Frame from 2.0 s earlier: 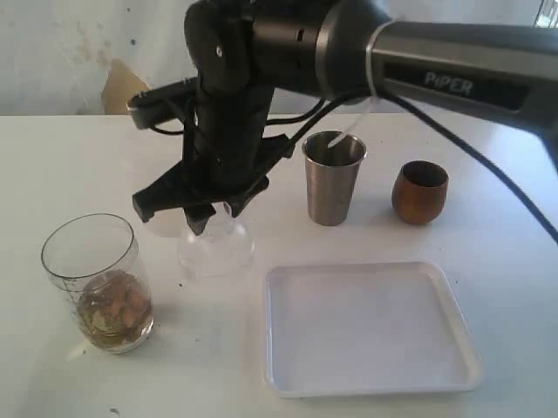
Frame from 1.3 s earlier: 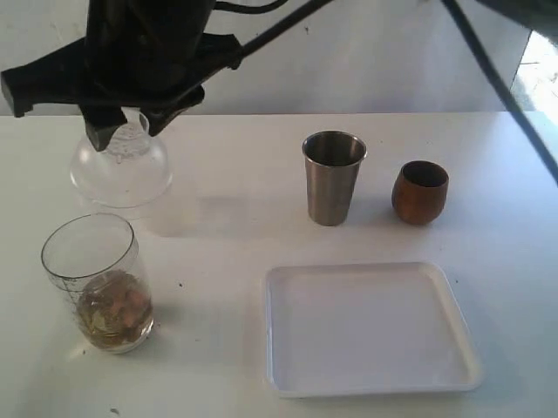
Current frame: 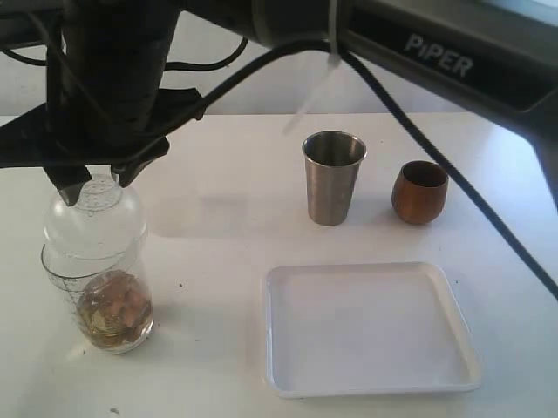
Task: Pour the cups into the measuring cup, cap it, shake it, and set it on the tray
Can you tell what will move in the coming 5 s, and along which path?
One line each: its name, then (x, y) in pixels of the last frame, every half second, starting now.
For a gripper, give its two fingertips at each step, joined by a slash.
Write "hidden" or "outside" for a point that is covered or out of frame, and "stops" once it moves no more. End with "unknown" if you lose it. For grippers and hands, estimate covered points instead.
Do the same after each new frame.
clear domed shaker lid: (95, 215) (92, 229) (89, 228) stops
robot's right gripper: (68, 198)/(117, 180) (70, 215)/(117, 197) (66, 214)/(113, 197) (65, 214)/(113, 196) (63, 210)/(110, 193) (60, 212)/(108, 195) (58, 214)/(106, 196) (47, 212)/(106, 190) (45, 212)/(106, 189) (43, 164)/(106, 142) (73, 167)/(73, 167)

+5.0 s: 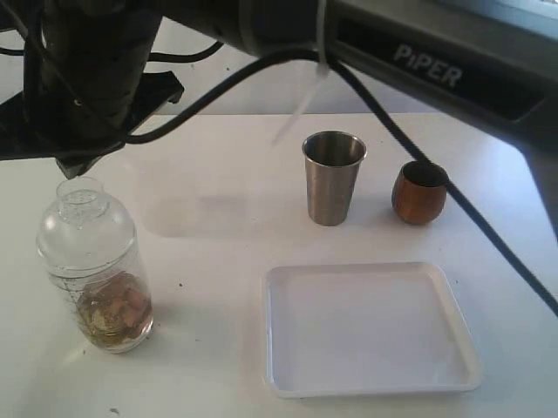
robot's right gripper: (73, 167)/(73, 167) (63, 180)/(63, 180) (65, 200)/(65, 200) (68, 201)/(68, 201) (74, 211)/(74, 211) (67, 206)/(67, 206) (65, 206)/(65, 206) (65, 205)/(65, 205) (61, 182)/(61, 182) (81, 190)/(81, 190) (79, 188)/(79, 188)

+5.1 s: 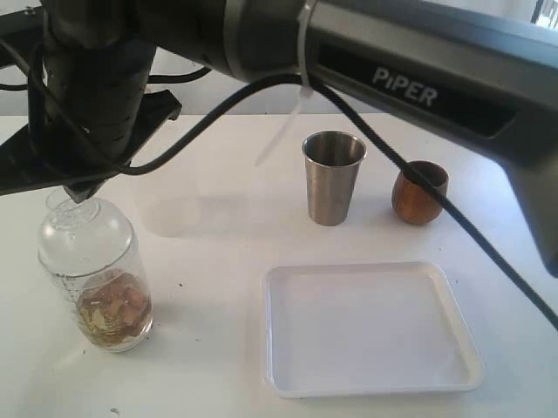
robot's right gripper: (81, 193)/(81, 193) (80, 194)/(81, 194) (72, 187)/(72, 187) (72, 187)/(72, 187) outside (185, 104)/(185, 103) outside outside outside outside outside

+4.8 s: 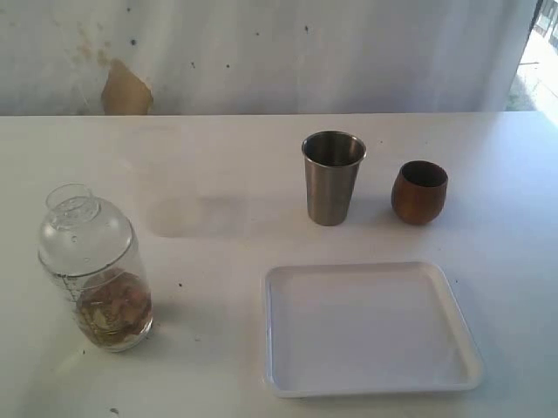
robot's left gripper: outside outside outside outside outside outside/(73, 302) (38, 264)/(105, 312) (78, 255)/(134, 297) (100, 249)/(151, 291) (102, 250)/(151, 294) (106, 253)/(148, 291)

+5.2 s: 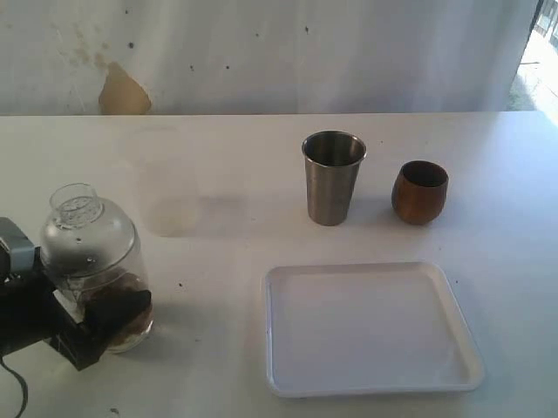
clear domed shaker lid: (87, 233) (96, 195) (117, 171) (145, 155) (159, 138) (138, 139) (126, 140) (128, 129) (142, 119) (159, 97) (208, 39)
clear measuring cup with contents: (101, 286) (115, 257) (134, 236) (155, 220) (165, 204) (148, 208) (140, 211) (143, 204) (155, 196) (170, 177) (217, 116)
robot's left gripper: (111, 257)/(151, 296) (126, 248)/(161, 289) (133, 178)/(176, 213) (168, 170)/(212, 218) (164, 165)/(213, 215) (160, 167)/(209, 217) (138, 181)/(190, 223) (139, 169)/(190, 212) (126, 168)/(180, 207) (170, 132)/(223, 178) (213, 66)/(267, 113)

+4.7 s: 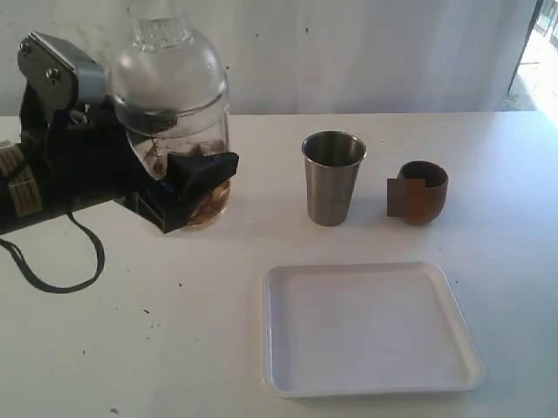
clear domed shaker lid: (168, 69) (235, 19) (289, 42) (292, 57) (295, 72) (297, 86) (298, 98) (299, 111) (297, 109) (296, 102) (302, 92)
clear measuring cup with contents: (180, 152) (242, 91) (274, 91) (270, 92) (266, 93) (262, 95) (259, 101) (255, 106) (251, 102) (245, 93) (239, 77)
robot's left gripper: (184, 115)/(238, 160) (240, 55)/(291, 102) (269, 54)/(308, 105) (269, 60)/(301, 110) (269, 55)/(288, 113) (257, 49)/(276, 106) (274, 60)/(281, 117) (272, 70)/(269, 126) (269, 68)/(267, 125) (265, 57)/(260, 114) (270, 42)/(262, 99)

